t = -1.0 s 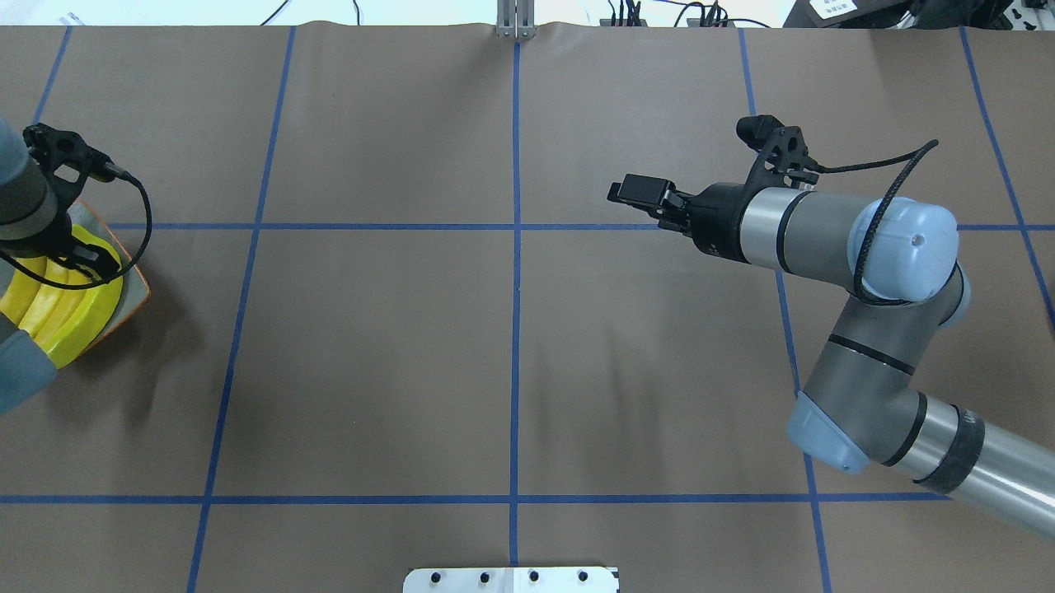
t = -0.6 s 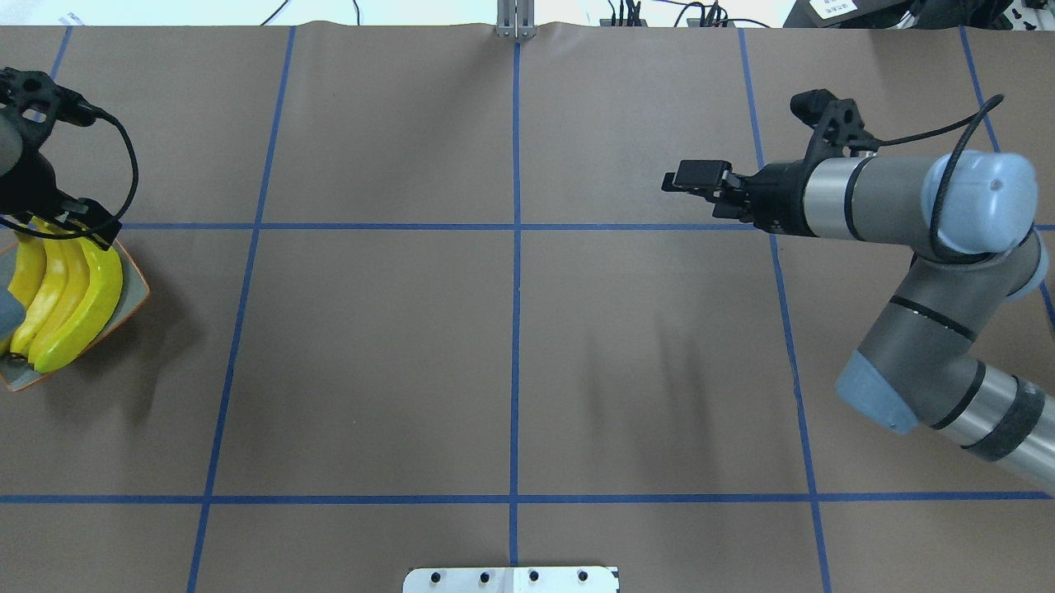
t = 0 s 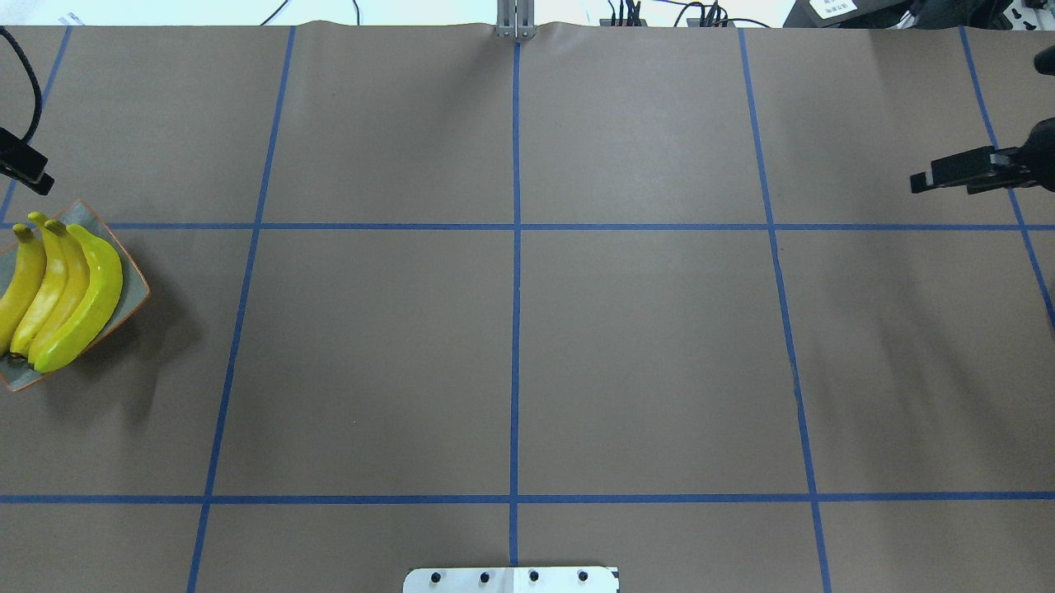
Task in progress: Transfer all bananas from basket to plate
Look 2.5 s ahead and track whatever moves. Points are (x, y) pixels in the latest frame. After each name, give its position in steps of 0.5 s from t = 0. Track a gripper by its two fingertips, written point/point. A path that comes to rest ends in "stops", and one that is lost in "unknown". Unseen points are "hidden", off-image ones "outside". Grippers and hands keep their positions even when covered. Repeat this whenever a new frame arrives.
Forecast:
robot's left gripper: outside/(47, 189) outside outside outside outside outside
robot's right gripper: (912, 187)/(964, 187) (1053, 198)/outside outside outside stops

